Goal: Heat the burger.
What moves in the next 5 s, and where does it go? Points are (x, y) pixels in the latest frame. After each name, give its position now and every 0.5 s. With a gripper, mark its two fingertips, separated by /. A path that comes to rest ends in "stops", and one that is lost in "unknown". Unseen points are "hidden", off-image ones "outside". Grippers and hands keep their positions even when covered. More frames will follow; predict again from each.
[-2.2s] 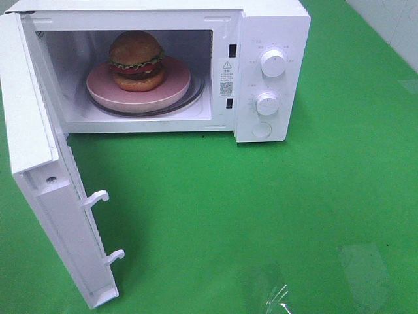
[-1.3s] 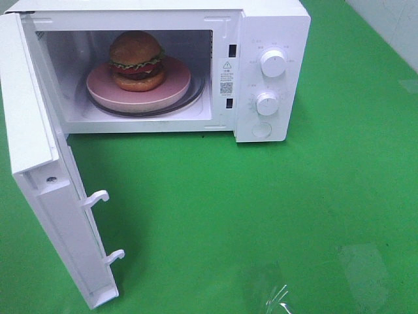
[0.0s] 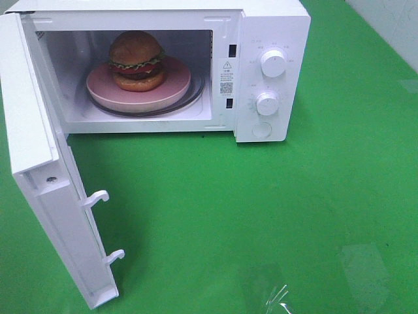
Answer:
white microwave door: (50, 149) (50, 149) (50, 149) (50, 149) (50, 149) (57, 144) (97, 121) (125, 100) (131, 88) (133, 81) (133, 80)
left gripper: outside outside outside outside outside outside outside (109, 95)/(111, 100) (164, 82)/(167, 86) (202, 72)/(205, 76) (204, 100)/(207, 103)

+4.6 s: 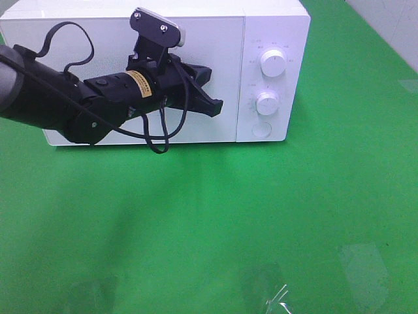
left gripper: (208, 71)/(210, 75) (202, 107)/(206, 111) (172, 160)/(178, 165) (108, 163)/(116, 168) outside outside outside outside outside outside outside

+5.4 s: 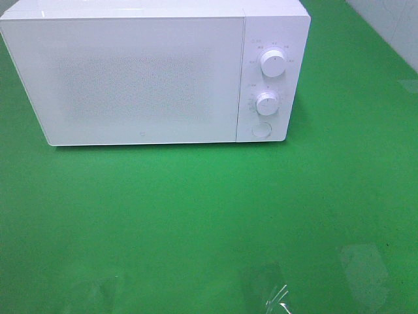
right gripper: outside outside outside outside outside outside outside (398, 76)/(417, 78) (341, 102)/(396, 104) (289, 117)/(364, 118) (258, 107)/(330, 108)

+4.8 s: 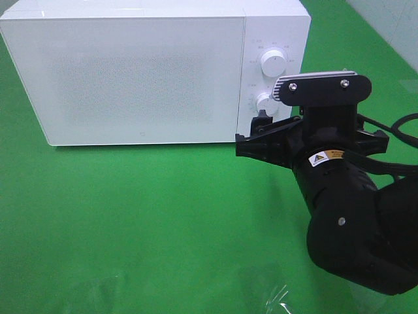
right gripper: (263, 114)/(336, 114) (255, 104)/(324, 105) (251, 100)/(315, 102) (246, 97)/(306, 99) (236, 97)/(294, 98) (240, 97)/(296, 99) (237, 99)/(291, 100) (241, 98)/(294, 99) (244, 99)/(289, 100) (255, 101)/(279, 101) (260, 96)/(273, 110)

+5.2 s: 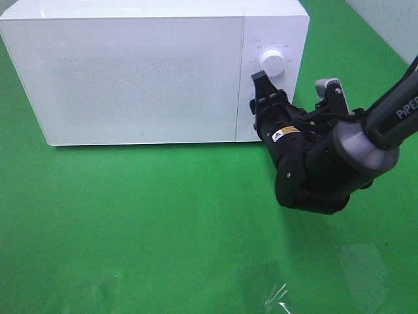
right gripper: (263, 94)/(269, 114) (267, 92)/(263, 114) (267, 92)/(263, 114) (264, 94)/(261, 118) (249, 100)/(254, 138) (229, 114)/(254, 156) (224, 152)/(241, 149) (256, 181)/(275, 159) (333, 208)/(364, 190) (393, 220)/(417, 206) outside

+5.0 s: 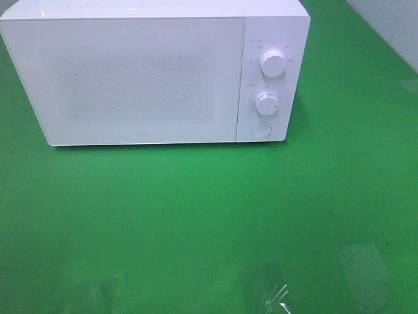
right gripper: outside outside outside outside outside outside outside (413, 79)/(417, 82) (360, 105)/(417, 108) (316, 115)/(381, 117) (274, 124)/(342, 125)

